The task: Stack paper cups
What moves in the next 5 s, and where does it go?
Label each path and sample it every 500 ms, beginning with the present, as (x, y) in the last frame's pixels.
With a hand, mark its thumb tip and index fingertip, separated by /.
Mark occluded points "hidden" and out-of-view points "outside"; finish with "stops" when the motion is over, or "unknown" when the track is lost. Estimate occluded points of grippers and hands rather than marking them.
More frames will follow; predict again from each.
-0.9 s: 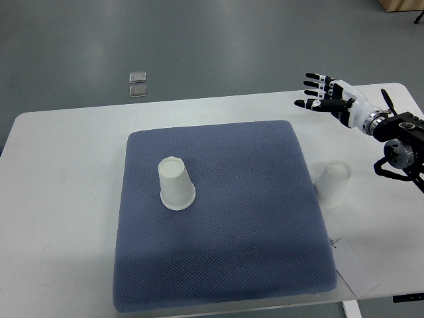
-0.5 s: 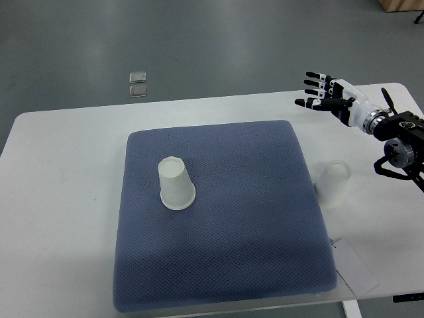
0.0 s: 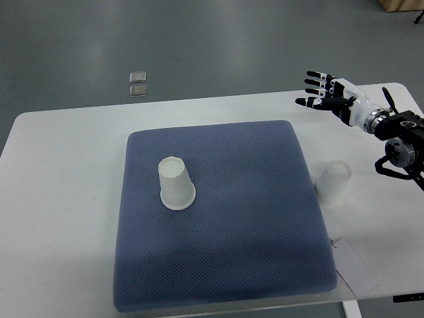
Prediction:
white paper cup: (333, 185) (333, 185) (333, 185) (333, 185) (333, 185) (333, 185) (333, 185) (333, 185) (334, 184) (314, 121) (242, 103)
robot hand: (295, 101)/(305, 90) (297, 101)/(306, 90) (298, 101)/(307, 89) (315, 115)/(312, 84) (338, 139)/(317, 96) (353, 168)/(320, 128) (350, 186)/(315, 151) (344, 190)/(315, 164) (339, 184)/(322, 172) (322, 122)/(303, 109) (250, 104)/(228, 93)

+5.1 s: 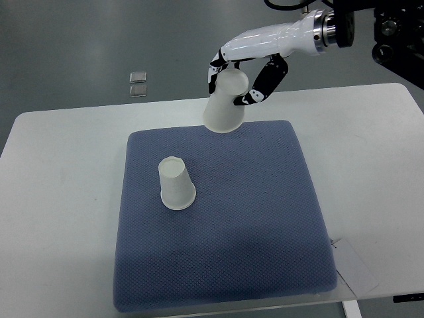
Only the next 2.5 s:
white paper cup: (226, 101) (178, 130) (166, 154) (172, 157) (176, 180) (176, 180)
robot hand: (234, 102)/(211, 92) (183, 131)/(159, 124) (169, 155)/(144, 149) (174, 158)/(151, 154) (190, 166)/(136, 143) (243, 115)/(213, 76)

